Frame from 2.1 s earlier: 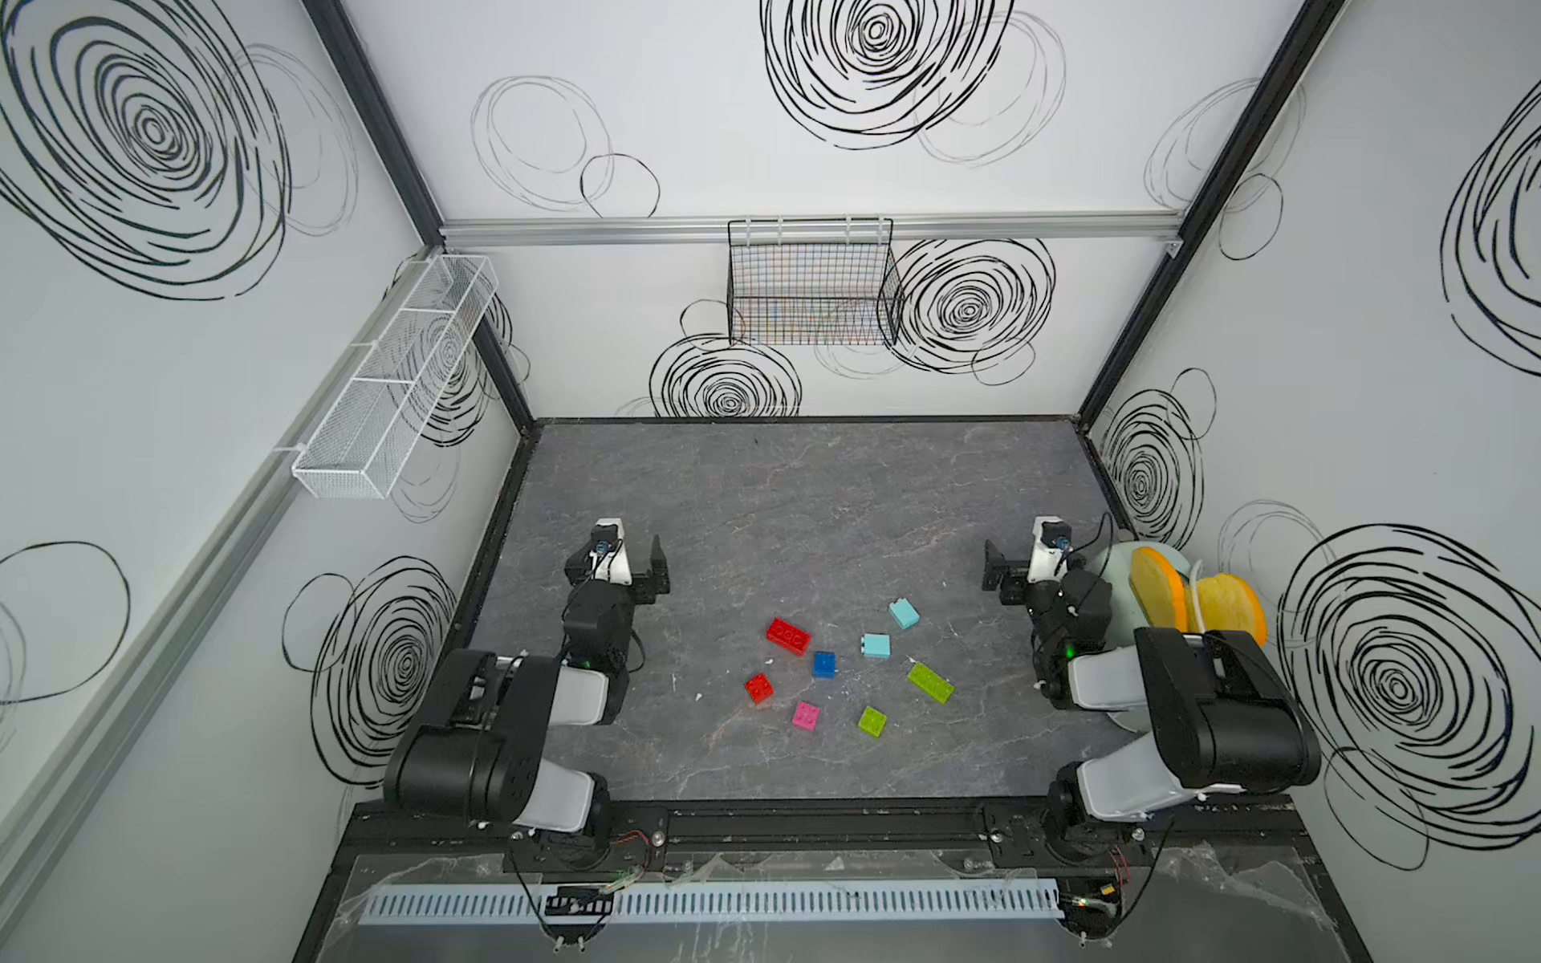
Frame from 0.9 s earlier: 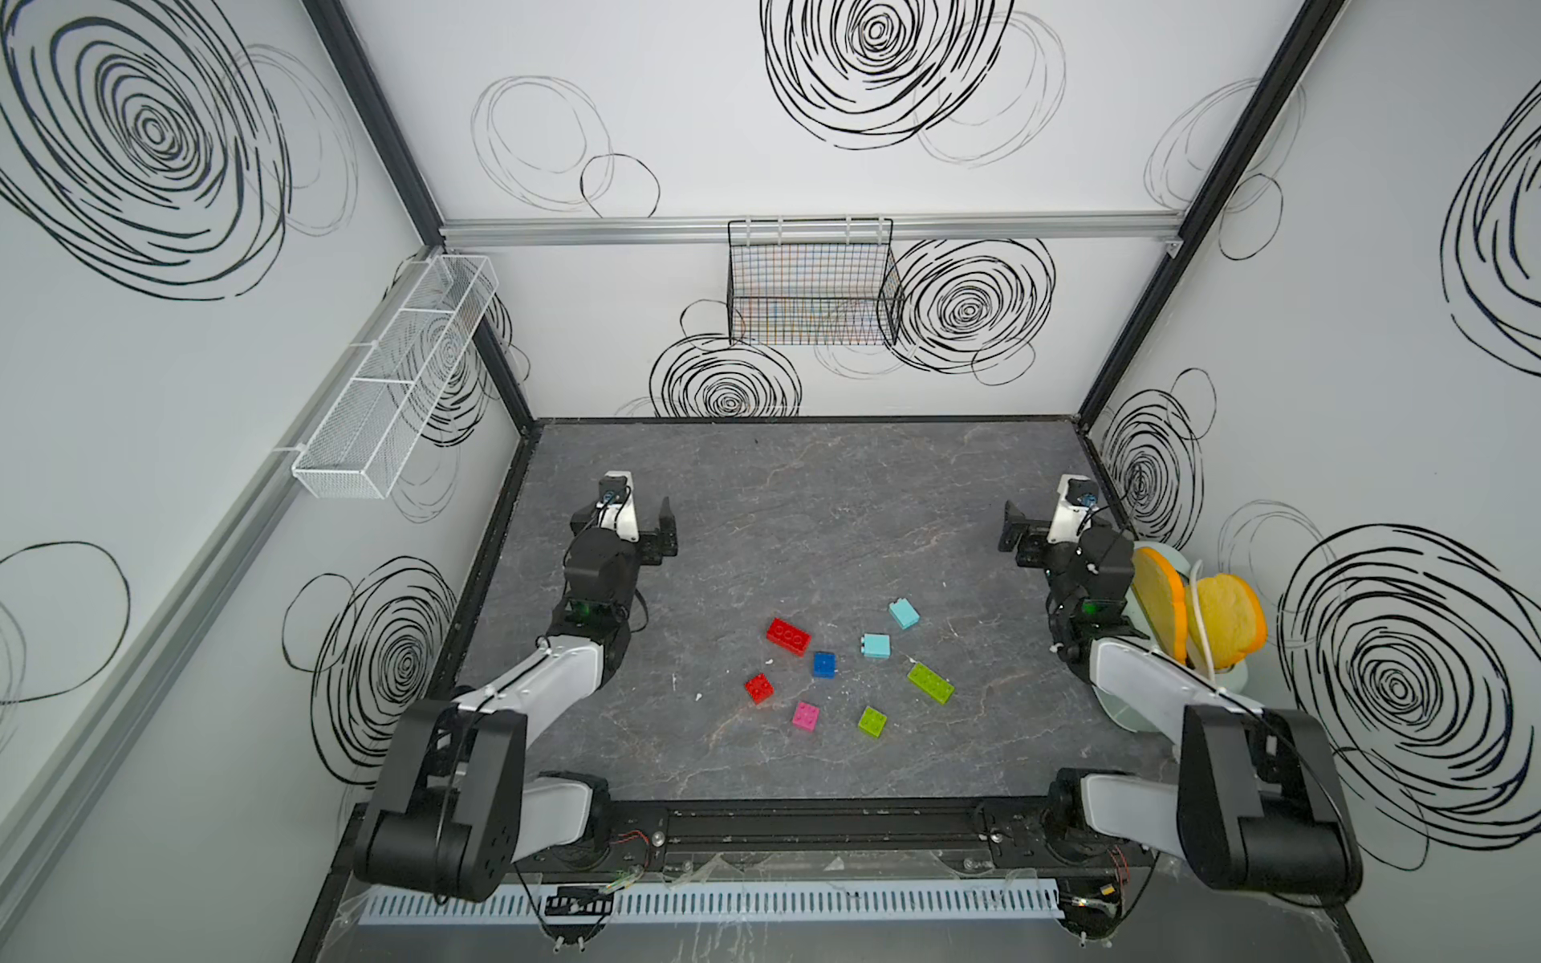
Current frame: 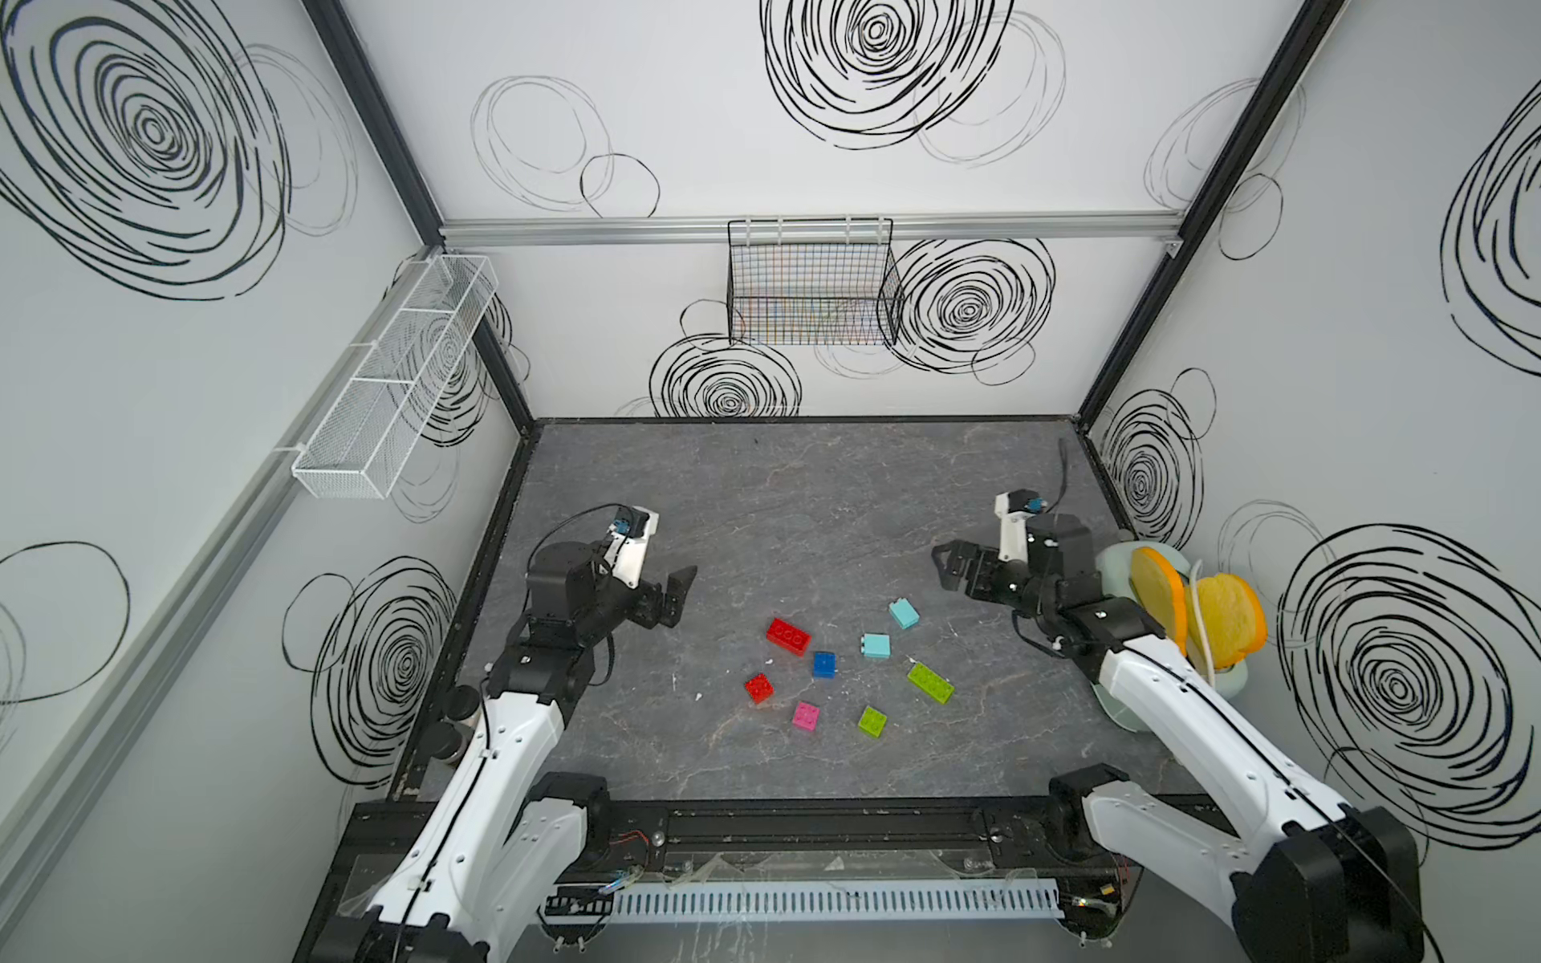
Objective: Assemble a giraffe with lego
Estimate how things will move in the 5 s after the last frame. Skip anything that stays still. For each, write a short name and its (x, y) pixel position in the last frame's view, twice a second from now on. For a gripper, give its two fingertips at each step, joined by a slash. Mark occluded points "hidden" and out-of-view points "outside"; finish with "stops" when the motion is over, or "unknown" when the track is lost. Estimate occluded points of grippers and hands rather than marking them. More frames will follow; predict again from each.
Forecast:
robot's right gripper: (933, 553)/(985, 563) (798, 626)/(842, 601) (789, 658)/(828, 627) (805, 646)/(844, 620) (833, 621)/(878, 604) (854, 662)/(896, 658) (848, 648)/(889, 643) (839, 617)/(881, 605) (839, 637)/(873, 623) (849, 666)/(883, 647) (833, 629)/(866, 615)

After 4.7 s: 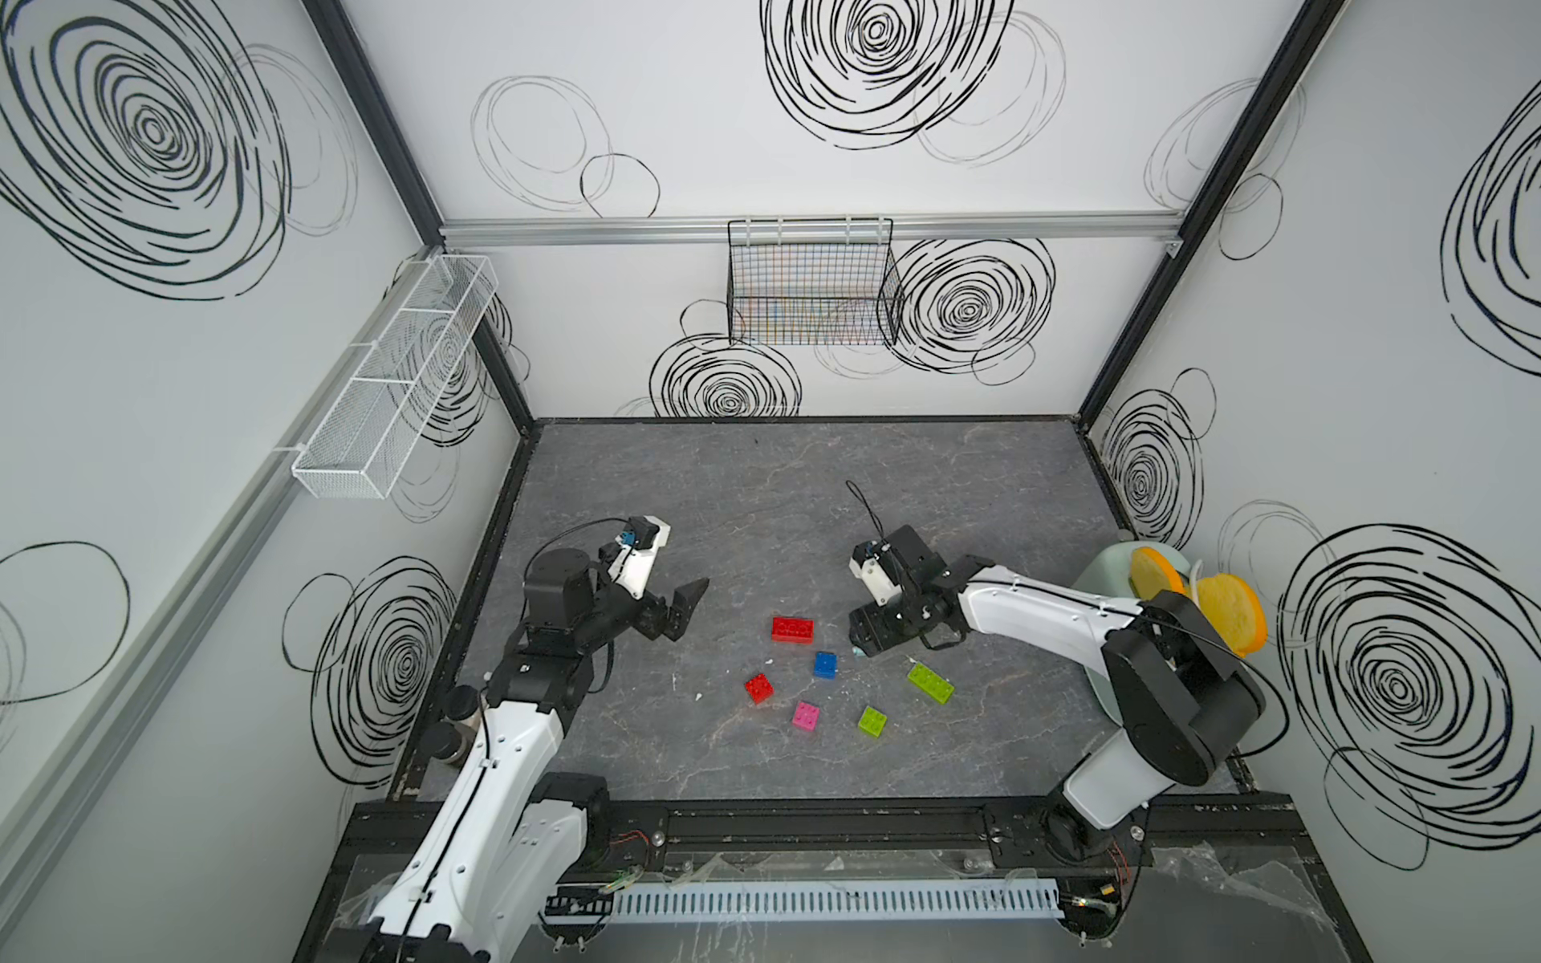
light blue lego brick: (869, 643) hidden hidden hidden hidden (814, 607) (796, 612) (792, 619) (783, 576) (805, 548) (818, 531)
robot's left gripper: (657, 547)/(706, 581) (657, 547)/(706, 581) (657, 548)/(706, 582) (658, 549)/(707, 583) (697, 531)/(742, 567) (762, 581)/(793, 608) (789, 604)/(804, 617) (786, 610)/(790, 613) (778, 574)/(780, 578) (815, 538)/(816, 542) (816, 529)/(817, 533)
robot's right gripper: (851, 640)/(886, 624) (833, 639)/(864, 626) (842, 667)/(871, 651) (853, 666)/(873, 655) (868, 652)/(884, 642) (811, 617)/(824, 602) (789, 629)/(801, 610) (787, 633)/(810, 601) (846, 583)/(865, 574) (836, 544)/(838, 534) (817, 543)/(816, 533)

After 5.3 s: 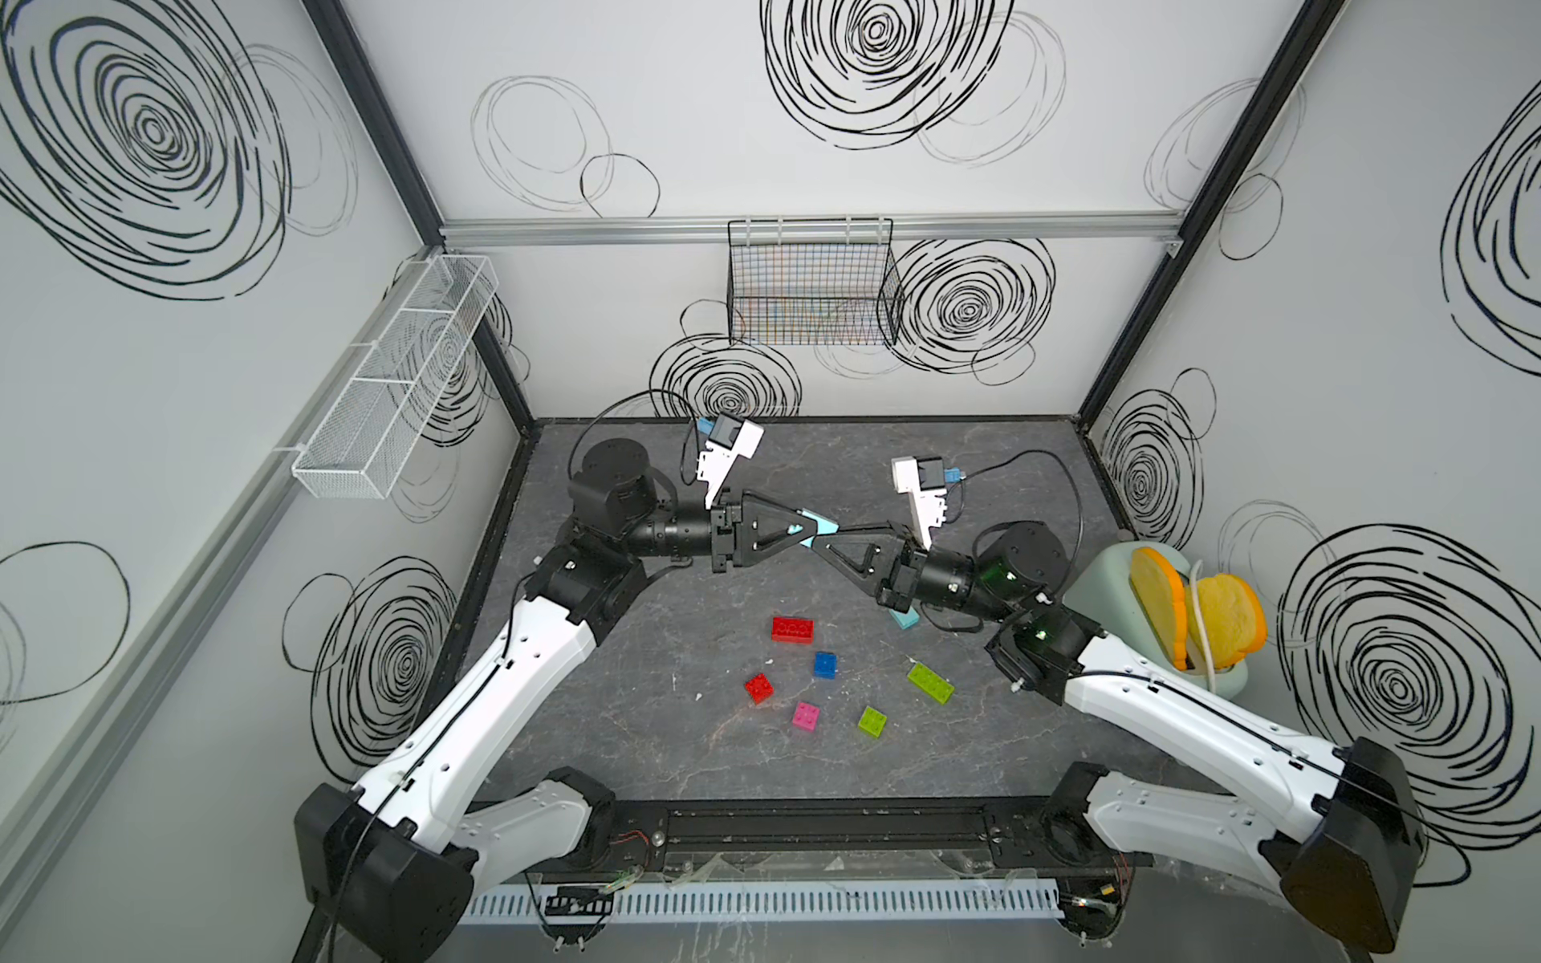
long red lego brick: (792, 628) (792, 628) (792, 628) (792, 628) (794, 630) (799, 633) (803, 630) (821, 615) (835, 609) stops
light blue lego brick: (816, 530) (811, 548) hidden hidden hidden (785, 626) (789, 623) (807, 610) (821, 603) (828, 598) (831, 595)
robot's left gripper: (814, 528)/(816, 533) (726, 509)/(760, 542) (647, 541)/(701, 571) stops
robot's right gripper: (813, 540)/(813, 537) (811, 549)/(816, 548) (804, 603)/(812, 604) (774, 616)/(782, 617) (780, 625)/(789, 627) (784, 625)/(792, 626) (785, 624)/(794, 624) (806, 610)/(815, 610) (819, 604)/(828, 603) (829, 602)/(838, 602) (820, 603)/(848, 601)

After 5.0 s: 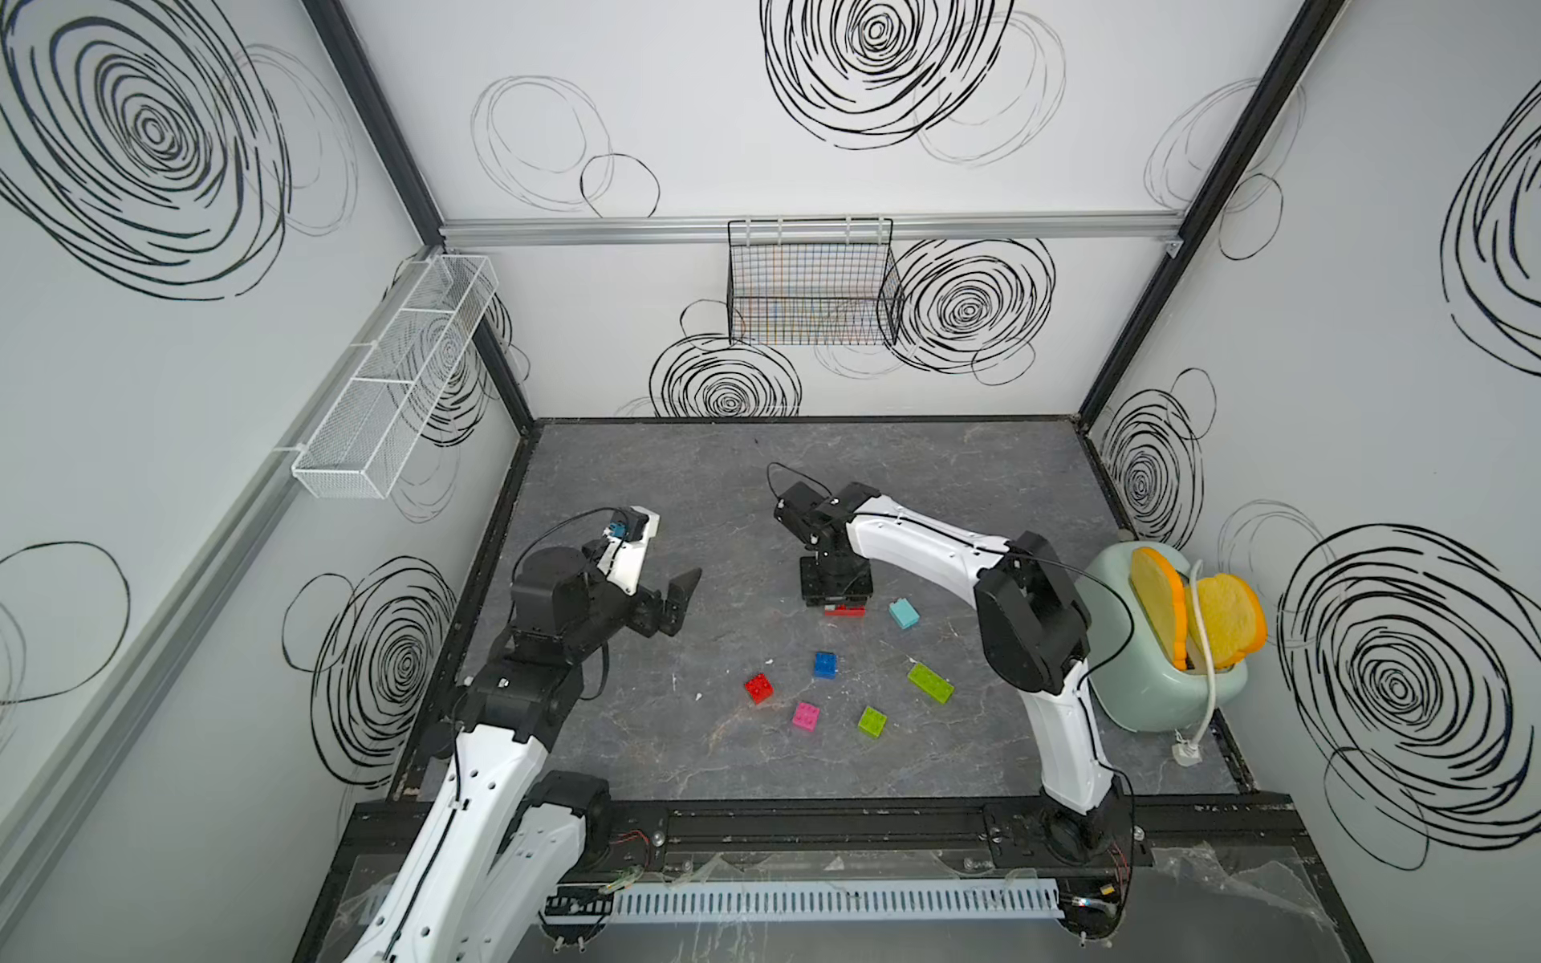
light blue lego brick: (905, 614) (905, 614) (905, 614) (905, 614) hidden hidden hidden hidden hidden (819, 602) (814, 606)
robot's left gripper: (645, 543)/(701, 572) (647, 544)/(702, 573) (656, 548)/(709, 579) (655, 549)/(707, 578) (656, 551)/(707, 580) (656, 552)/(708, 581) (657, 552)/(708, 582) (657, 552)/(708, 582) (717, 531)/(760, 561) (771, 572)/(794, 587) (799, 601)/(811, 611)
robot's right gripper: (820, 603)/(848, 601) (869, 586)/(920, 586) (905, 617)/(951, 616) (900, 620)/(937, 615) (893, 617)/(928, 608) (887, 615)/(909, 608) (884, 616)/(912, 607) (887, 605)/(903, 600) (863, 603)/(879, 593) (816, 617)/(830, 601) (806, 622)/(820, 604)

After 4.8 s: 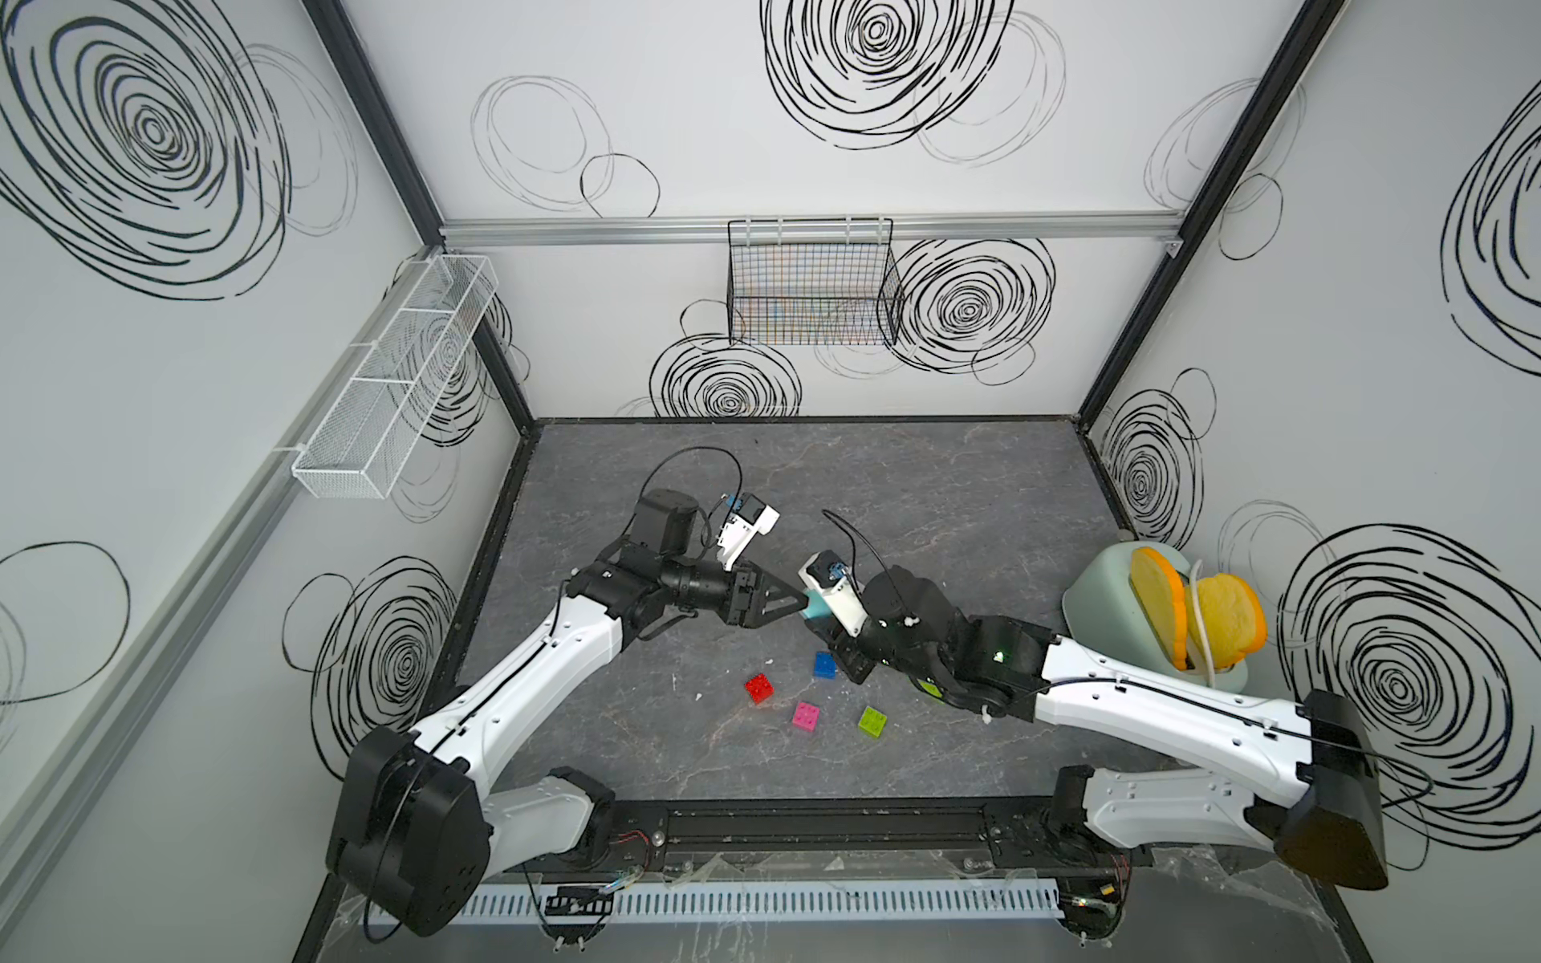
light blue lego brick: (816, 607) (812, 605) (801, 578) (797, 534) (793, 534) (794, 537) (798, 532) (838, 515) (867, 527) (867, 575) (863, 591)
robot's left gripper: (791, 591)/(806, 603) (802, 605)/(806, 607) (792, 573)/(795, 576) (779, 536)/(782, 536) (780, 538)/(782, 540) (787, 542)/(788, 543) (785, 539)/(787, 541) (741, 534)/(769, 547) (699, 551)/(739, 582) stops
robot's right gripper: (809, 622)/(823, 605) (804, 623)/(818, 605) (835, 599)/(869, 573) (867, 541)/(876, 544) (830, 533)/(830, 539) (803, 528)/(802, 533) (796, 535)/(796, 536) (842, 515)/(846, 517) (866, 530)/(875, 532) (863, 577)/(872, 577) (859, 590)/(867, 590)

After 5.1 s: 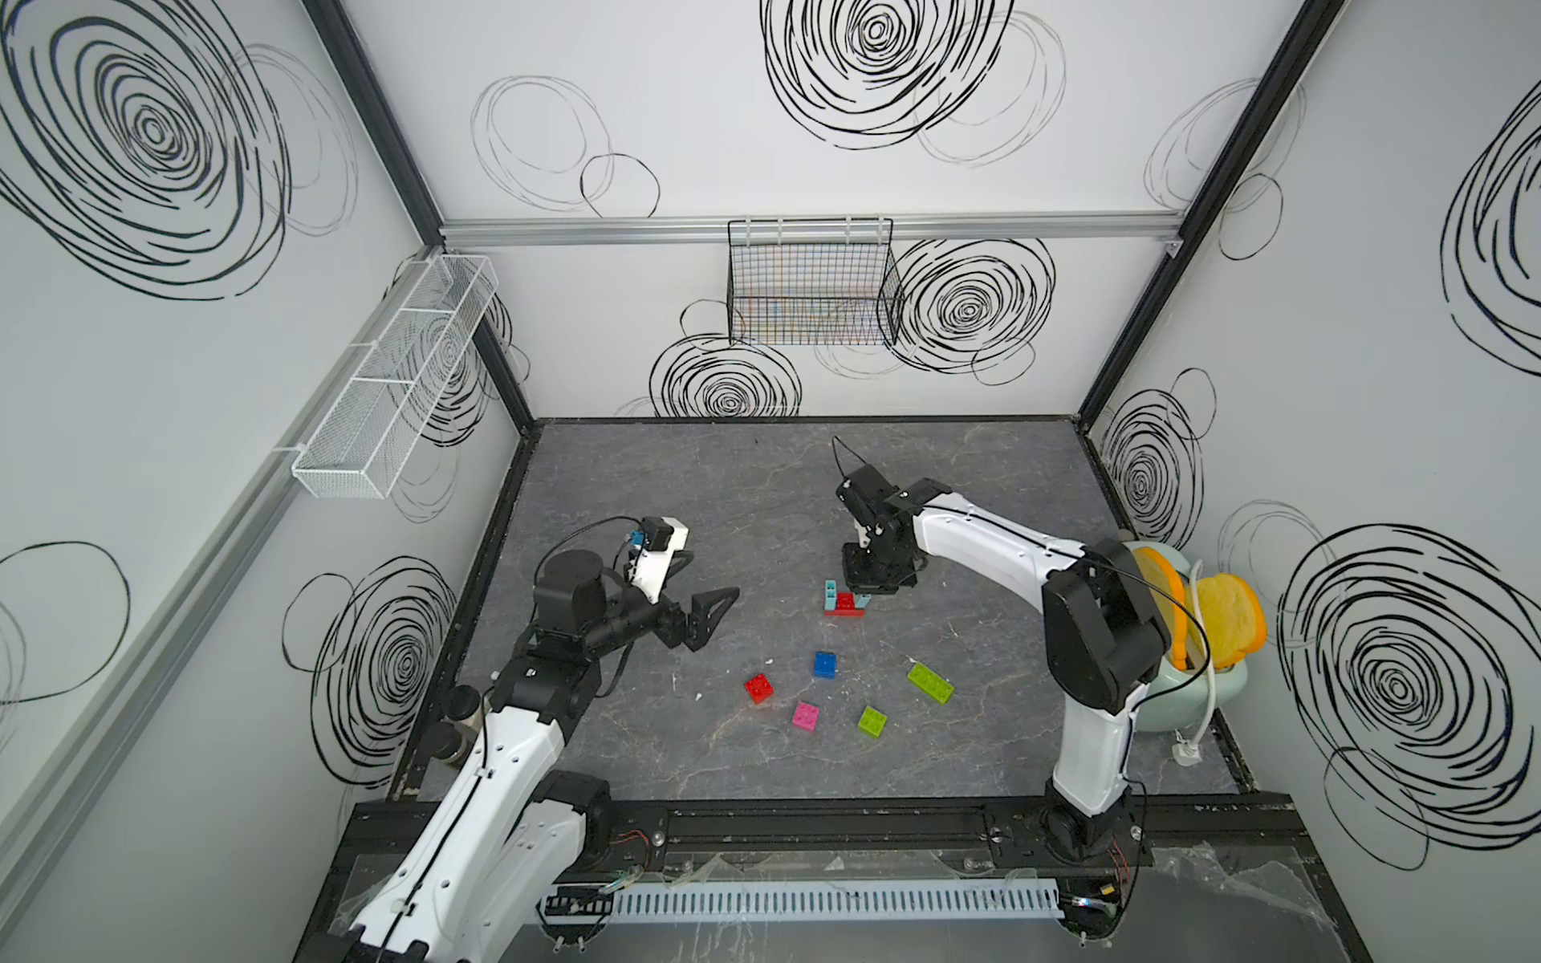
long red lego brick: (845, 604) (845, 604) (845, 604) (847, 602) (848, 602) (839, 580) (800, 513) (790, 498) stops
light blue lego brick: (831, 595) (831, 595) (831, 595) (833, 592) (833, 592) (833, 568) (814, 501) (814, 489) stops
light blue lego brick: (862, 592) (862, 595) (862, 595) (862, 592) (862, 592) (860, 574) (829, 516) (819, 503) (807, 506) stops
robot's left gripper: (696, 556)/(738, 593) (698, 559)/(739, 597) (699, 559)/(740, 598) (701, 560)/(742, 600) (702, 560)/(743, 601) (703, 549)/(744, 588) (738, 498)/(766, 555) (762, 475)/(770, 554) (787, 477)/(788, 541) (786, 495)/(786, 522) (784, 495)/(786, 522)
robot's right gripper: (858, 590)/(867, 590) (859, 594)/(868, 594) (861, 590)/(870, 590) (860, 590)/(869, 589) (860, 589)/(868, 589) (860, 564)/(868, 565) (830, 513)/(834, 516) (822, 498)/(823, 502) (812, 497)/(813, 501) (811, 498)/(812, 502) (853, 488)/(858, 502)

